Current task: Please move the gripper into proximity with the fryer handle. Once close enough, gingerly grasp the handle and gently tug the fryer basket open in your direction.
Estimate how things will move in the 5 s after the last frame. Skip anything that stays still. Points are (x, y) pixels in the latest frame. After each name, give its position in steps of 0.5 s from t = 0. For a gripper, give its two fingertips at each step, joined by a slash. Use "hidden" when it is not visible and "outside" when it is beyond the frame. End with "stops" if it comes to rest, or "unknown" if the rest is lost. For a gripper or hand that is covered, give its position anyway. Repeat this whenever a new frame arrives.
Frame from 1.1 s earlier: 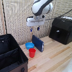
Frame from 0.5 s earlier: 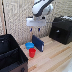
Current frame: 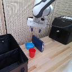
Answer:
gripper: (39, 32)/(33, 31) (41, 31)/(35, 29) (45, 30)/(39, 28) (48, 29)/(43, 27) (52, 29)/(47, 27) (56, 31)/(52, 29) (59, 32)/(55, 30) (60, 33)/(55, 31) (59, 34)/(55, 32) (58, 35)/(56, 34) (58, 35)/(56, 34)

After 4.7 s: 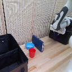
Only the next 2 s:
black fryer basket with handle: (61, 34) (61, 34) (59, 35) (57, 36) (55, 37)
gripper: (58, 35)/(56, 34) (58, 35)/(56, 34) (56, 36)/(54, 35) (53, 37)/(51, 36) (51, 39)/(49, 38)

